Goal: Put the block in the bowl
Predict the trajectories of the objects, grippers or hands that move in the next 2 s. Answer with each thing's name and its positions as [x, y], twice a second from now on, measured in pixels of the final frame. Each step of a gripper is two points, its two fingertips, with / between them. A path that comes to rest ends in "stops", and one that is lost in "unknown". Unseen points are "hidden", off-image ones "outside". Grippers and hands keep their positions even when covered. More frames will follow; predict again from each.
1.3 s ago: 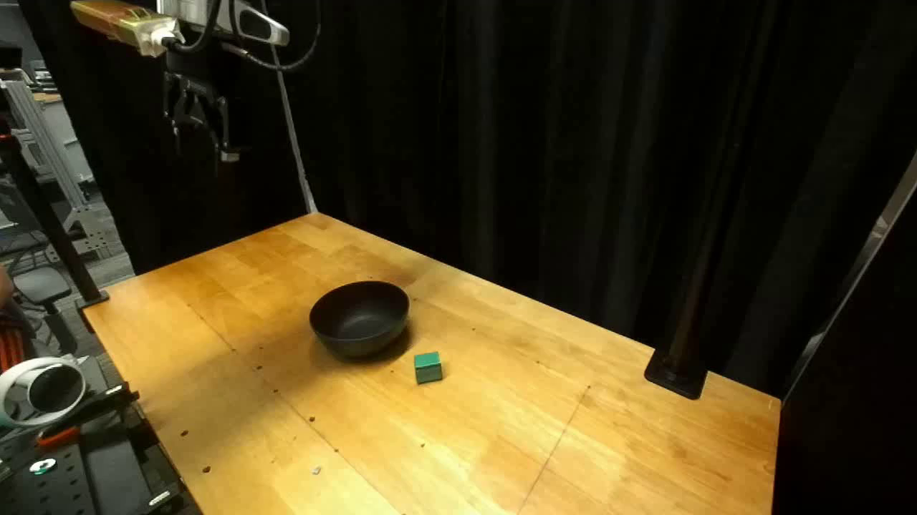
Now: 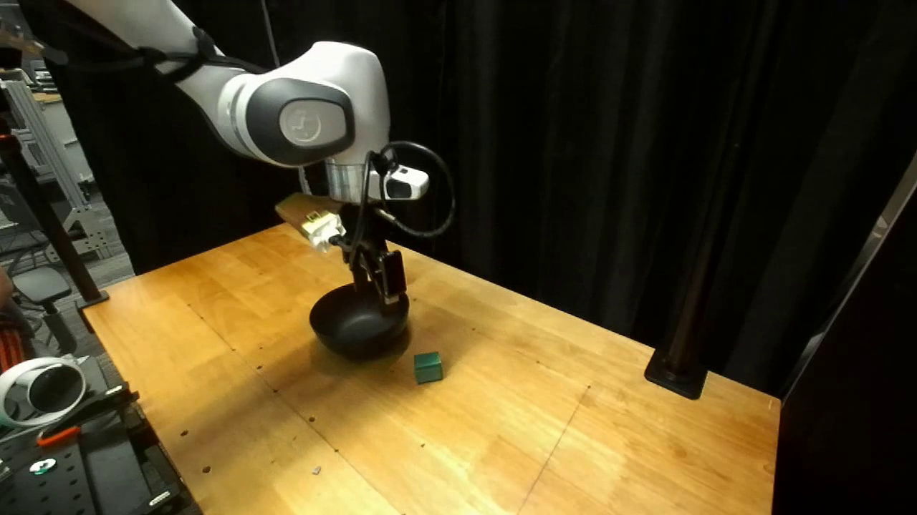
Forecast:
green block: [428, 368] [428, 368] [428, 368] [427, 374] [430, 333]
robot gripper: [390, 313]/[360, 296] [425, 349]/[399, 324] [437, 371]/[418, 345] [429, 384]/[425, 363] [427, 340]/[430, 323]

